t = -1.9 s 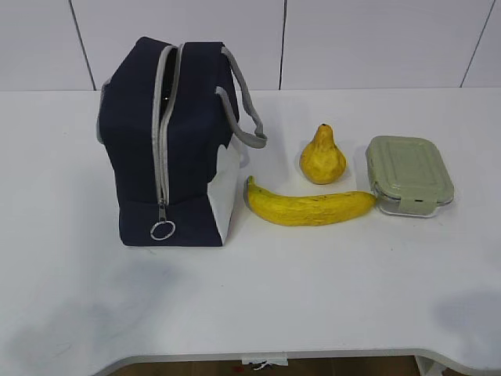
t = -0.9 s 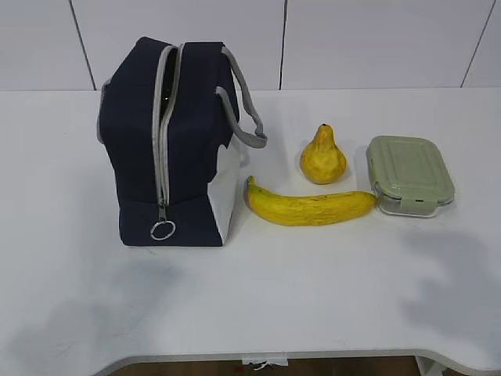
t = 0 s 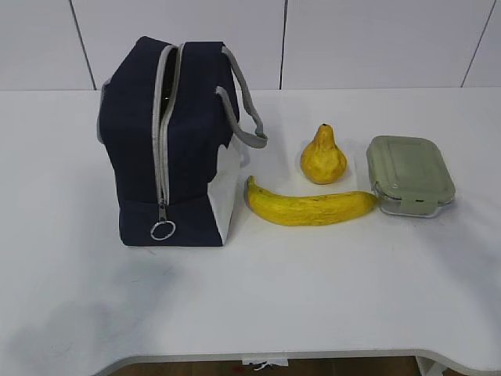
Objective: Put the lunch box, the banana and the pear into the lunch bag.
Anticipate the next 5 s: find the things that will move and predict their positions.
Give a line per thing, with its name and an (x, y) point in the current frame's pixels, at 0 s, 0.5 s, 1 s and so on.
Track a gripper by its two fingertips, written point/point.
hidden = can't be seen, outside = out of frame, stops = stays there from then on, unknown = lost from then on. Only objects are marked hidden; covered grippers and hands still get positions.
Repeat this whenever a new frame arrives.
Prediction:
green-lidded lunch box: (410, 175) (410, 175) (410, 175) (410, 175) (410, 175) (410, 175) (410, 175) (410, 175) (409, 175) (403, 174) (400, 174)
robot's right gripper: outside outside outside outside outside (480, 154)/(497, 180) (441, 144)/(458, 166) (431, 163)/(447, 186) (414, 166)/(429, 189) (415, 165)/(426, 183) (415, 165)/(425, 181)

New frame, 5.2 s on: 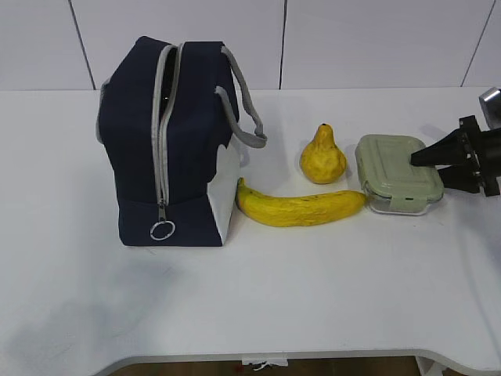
green-lidded lunch box: (399, 174) (403, 175) (423, 153) (438, 102) (382, 46) (303, 48) (270, 32) (237, 16) (208, 11) (187, 43) (223, 74)
robot's left gripper: outside outside outside outside outside (33, 89)/(52, 76) (100, 88)/(114, 74) (121, 114)/(123, 112) (122, 111)/(123, 111) stops
robot's right gripper: (416, 165)/(425, 181) (420, 166)/(431, 182) (443, 143)/(457, 158) (455, 85)/(470, 103) (404, 21)/(413, 47) (322, 28)/(333, 55) (287, 5)/(299, 35) outside/(262, 16) outside (212, 30)/(227, 57) (241, 64)/(258, 83)

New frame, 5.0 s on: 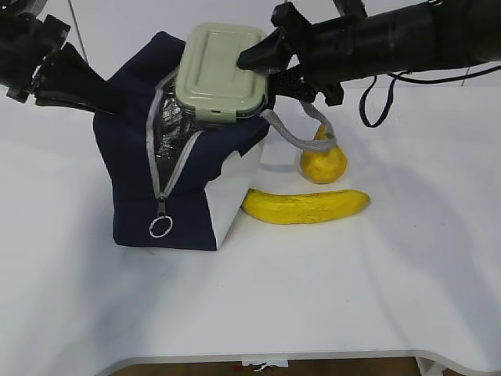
navy lunch bag: (177, 144) (179, 142) (167, 146) (163, 152) stops
green-lidded lunch box: (223, 74) (191, 106) (169, 131) (167, 144) (165, 151) (162, 157) (161, 161) stops
robot's left gripper: (124, 109)/(124, 109) (129, 100)/(129, 99) (117, 118)/(117, 118) (101, 138)/(101, 138) (101, 138)/(101, 138) (97, 143)/(97, 143) (95, 145)/(95, 145) (95, 145)/(95, 145) (94, 146)/(94, 146) stops
robot's right gripper: (241, 64)/(258, 83) (204, 94)/(222, 112) (179, 117)/(196, 132) (183, 138)/(200, 153) (184, 148)/(200, 163) (188, 142)/(207, 163) (209, 112)/(231, 130) (247, 115)/(272, 118) (300, 119)/(328, 113) (313, 159)/(329, 141) (304, 192)/(310, 169)

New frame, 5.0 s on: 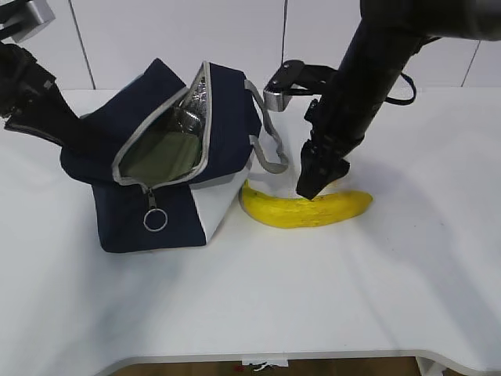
yellow banana: (305, 208) (305, 208) (305, 208) (310, 215) (301, 200) (315, 192) (328, 184) (264, 118) (183, 77) (185, 119) (174, 127)
robot's left gripper: (92, 148)/(92, 148) (91, 149)/(91, 149) (91, 149)/(91, 149) (91, 149)/(91, 149) (91, 149)/(91, 149) (91, 149)/(91, 149) (91, 149)/(91, 149) (102, 139)/(103, 139) (114, 127)/(114, 127) (115, 122)/(115, 122) (114, 111)/(114, 111)
robot's right gripper: (304, 191)/(311, 168) (294, 205)/(297, 181) (290, 220)/(293, 196) (289, 222)/(291, 210) (270, 197)/(278, 188) (273, 177)/(287, 172) (284, 189)/(298, 183) (226, 76)/(245, 78) (175, 33)/(191, 48) (180, 86)/(195, 95) (166, 104)/(184, 111)

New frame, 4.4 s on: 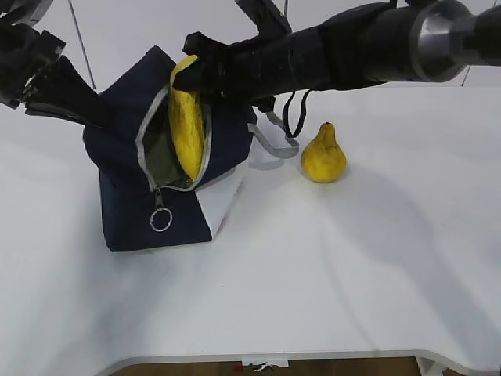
yellow banana: (186, 117) (175, 126) (164, 135) (157, 139) stops
robot's left gripper: (115, 124)/(115, 124) (113, 112)/(114, 112) (114, 109)/(115, 109) (115, 109)/(115, 109) (115, 109)/(115, 109) (114, 110)/(115, 109) (114, 110)/(115, 110) (114, 110)/(115, 110) (114, 110)/(114, 110) (114, 110)/(114, 110) (111, 113)/(111, 113)
robot's right gripper: (180, 83)/(194, 92) (167, 101)/(184, 109) (162, 118)/(195, 125) (198, 92)/(231, 88) (275, 76)/(310, 64) (321, 90)/(358, 78) (324, 127)/(358, 120) (311, 131)/(344, 126) (313, 129)/(341, 125) (311, 139)/(338, 135) (313, 140)/(335, 138)

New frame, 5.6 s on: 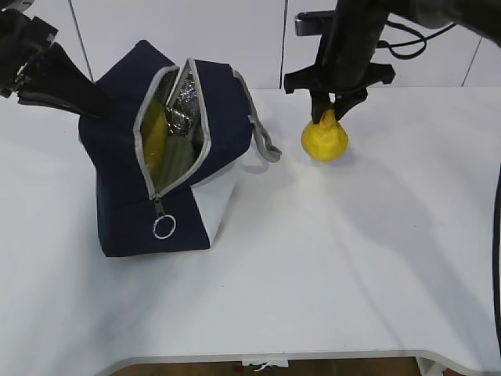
navy lunch bag: (164, 149) (164, 149) (164, 149) (164, 149) (164, 149) (164, 149) (164, 149) (164, 149) (170, 147) (189, 140) (259, 144)
green-lidded lunch box: (169, 167) (169, 167) (169, 167) (169, 167) (169, 167) (169, 167) (169, 167) (169, 167) (174, 167) (190, 166) (259, 170)
yellow banana: (155, 140) (155, 140) (155, 140) (155, 140) (155, 140) (153, 140) (153, 140) (153, 140) (168, 141) (212, 142) (274, 130)
yellow pear: (325, 135) (319, 64) (222, 46) (190, 86) (173, 135) hidden hidden hidden hidden hidden hidden
robot's left gripper: (111, 113)/(111, 113) (111, 113)/(111, 113) (111, 113)/(111, 113) (111, 113)/(111, 113) (111, 113)/(111, 113) (111, 113)/(111, 113) (111, 113)/(111, 113) (110, 114)/(110, 114) (110, 113)/(110, 113) (146, 90)/(146, 90) (225, 99)/(225, 99)
robot's right gripper: (317, 119)/(334, 117) (316, 38)/(335, 39) (224, 1)/(242, 13) (199, 55)/(215, 65) (170, 82)/(196, 96) (196, 57)/(225, 75) (235, 85)/(265, 93) (231, 100)/(257, 107) (233, 112)/(247, 116) (264, 94)/(265, 94) (319, 79)/(320, 79)

